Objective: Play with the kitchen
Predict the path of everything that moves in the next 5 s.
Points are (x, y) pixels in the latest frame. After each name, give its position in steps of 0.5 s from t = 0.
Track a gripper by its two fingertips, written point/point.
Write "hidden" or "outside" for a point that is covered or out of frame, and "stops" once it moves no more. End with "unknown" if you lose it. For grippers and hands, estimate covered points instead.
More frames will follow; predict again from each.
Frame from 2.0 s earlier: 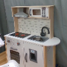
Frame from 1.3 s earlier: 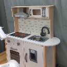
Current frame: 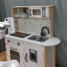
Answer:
gripper: (17, 22)/(18, 28) (21, 23)/(21, 29) (25, 25)/(24, 31) (28, 27)/(26, 32) (29, 28)/(27, 33) (30, 30)/(28, 34) (31, 31)/(28, 34) (32, 33)/(30, 36) (33, 35)/(32, 37) (34, 36)/(34, 38) (35, 37)/(35, 39)

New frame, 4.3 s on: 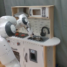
small silver metal pot: (38, 39) (38, 39) (38, 39) (38, 39) (38, 39) (38, 38) (38, 38) (38, 38) (38, 39) (35, 34) (33, 31)
gripper: (33, 35)/(33, 37) (35, 37)/(35, 38) (36, 38)/(36, 39) (37, 39)/(38, 40) (37, 41)/(39, 42) (35, 40)/(36, 42) (35, 40)/(35, 41) (35, 40)/(35, 41) (35, 41)/(35, 41) (34, 36)/(34, 36) (31, 33)/(31, 33)

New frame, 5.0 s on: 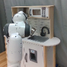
small silver metal pot: (33, 31) (30, 30) hidden hidden hidden hidden hidden hidden hidden hidden hidden
gripper: (31, 33)/(31, 33) (28, 33)/(28, 33) (25, 33)/(25, 33) (22, 34)/(22, 34) (21, 33)/(21, 33) (20, 33)/(20, 33) (19, 33)/(19, 33) (18, 33)/(18, 33) (17, 32)/(17, 32) (16, 33)/(16, 33) (16, 32)/(15, 34)

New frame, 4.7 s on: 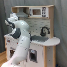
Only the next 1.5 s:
gripper: (16, 33)/(16, 33) (16, 32)/(15, 34) (14, 29)/(13, 31) (11, 24)/(10, 28)

